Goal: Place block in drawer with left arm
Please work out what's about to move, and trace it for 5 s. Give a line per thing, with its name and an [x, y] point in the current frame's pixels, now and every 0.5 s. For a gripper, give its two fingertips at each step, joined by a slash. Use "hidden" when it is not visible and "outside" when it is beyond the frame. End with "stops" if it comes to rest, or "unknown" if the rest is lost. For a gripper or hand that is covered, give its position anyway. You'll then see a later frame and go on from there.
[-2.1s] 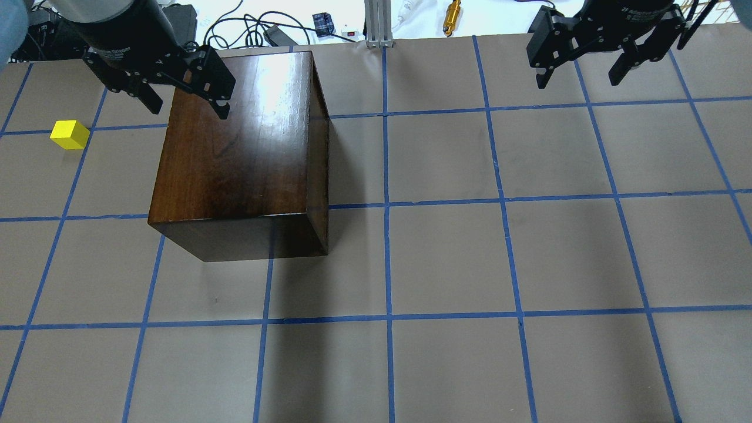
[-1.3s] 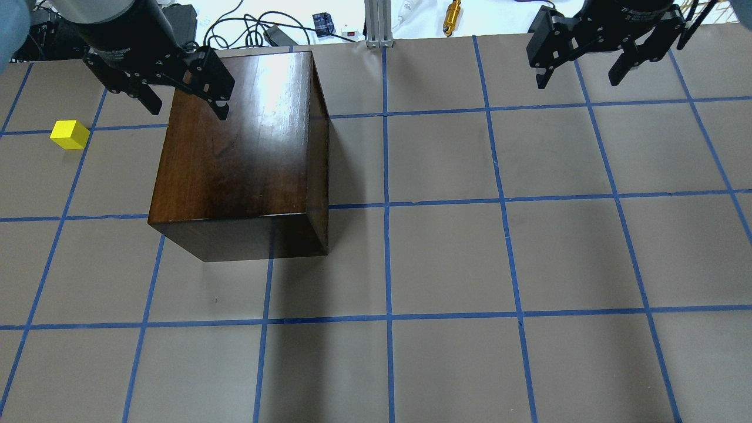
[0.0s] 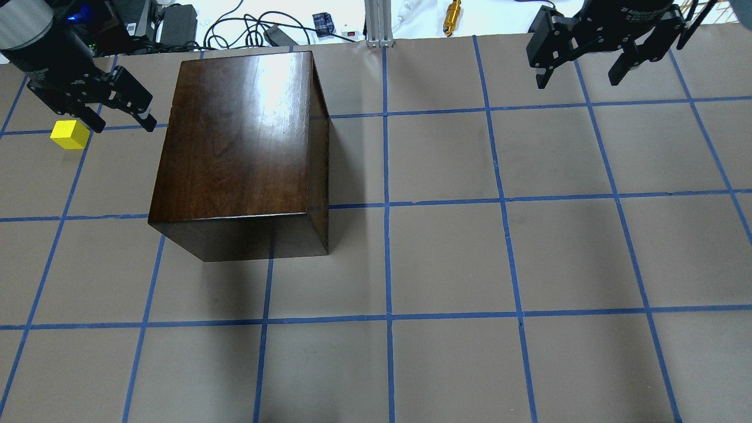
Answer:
robot's left gripper: [104, 129]/[152, 128] [108, 142]/[142, 135] [127, 161]/[156, 153] [132, 162]/[161, 153] [143, 164]/[170, 154] [146, 169]/[173, 160] [149, 172]/[175, 162] [150, 173]/[176, 162] [147, 172]/[174, 162] [138, 174]/[167, 165] [131, 173]/[161, 165]

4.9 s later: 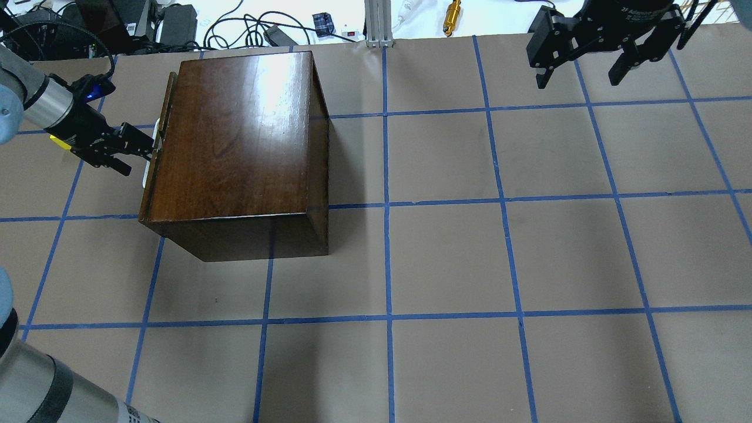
wooden drawer: [186, 154] [180, 154] [169, 155] [160, 156] [152, 157] [149, 158] [145, 158] stops
robot's left gripper: [132, 173]/[162, 165] [127, 174]/[157, 166] [116, 176]/[146, 168] [105, 179]/[135, 170] [98, 182]/[128, 172] [95, 183]/[124, 173] [91, 184]/[120, 174] [88, 184]/[118, 174] [76, 174]/[107, 164] [38, 153]/[74, 147] [37, 141]/[72, 144]

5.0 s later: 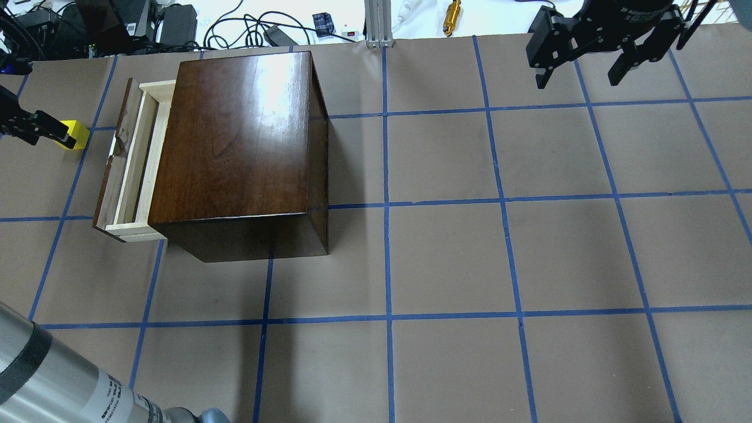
robot's left gripper: [37, 141]/[72, 144] [34, 134]/[62, 150] [34, 125]/[50, 151] [37, 121]/[39, 152] [53, 113]/[49, 143] [61, 110]/[54, 141] [69, 115]/[62, 144] [73, 119]/[66, 148] [75, 121]/[68, 150] [76, 127]/[71, 147] [75, 128]/[71, 146]

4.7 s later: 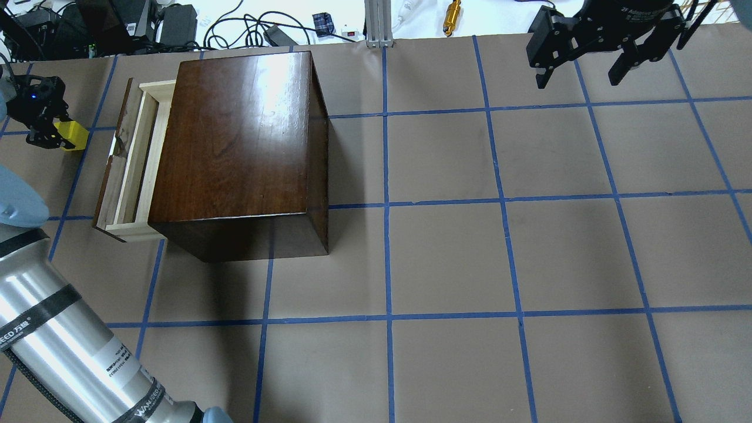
yellow block: [69, 135] [64, 124] [58, 114] [52, 103] [79, 95] [110, 103] [130, 115] [135, 124] [141, 133] [145, 139] [147, 144]
robot's left gripper: [76, 128]/[72, 146] [73, 126]/[69, 145] [60, 118]/[54, 137] [56, 97]/[48, 117] [83, 88]/[73, 108] [118, 95]/[108, 116] [137, 109]/[129, 129] [144, 119]/[135, 140] [149, 127]/[141, 147] [152, 133]/[145, 153] [156, 135]/[149, 157]

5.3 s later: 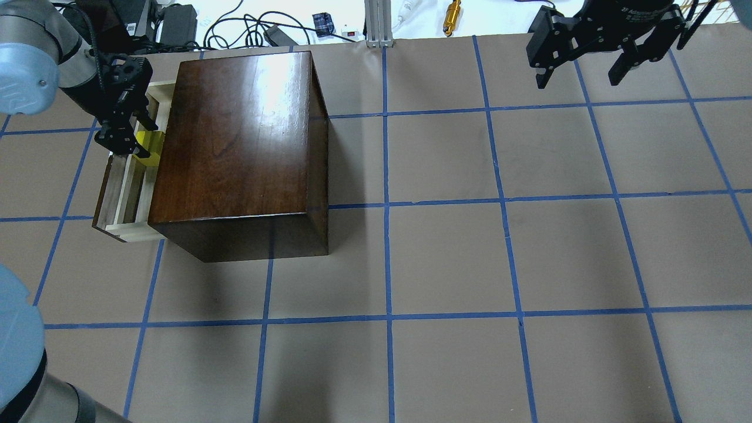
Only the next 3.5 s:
robot's left gripper: [155, 133]/[147, 157] [146, 119]/[134, 155] [141, 94]/[134, 132] [177, 84]/[190, 120] [194, 97]/[233, 121] [173, 101]/[228, 110] stops

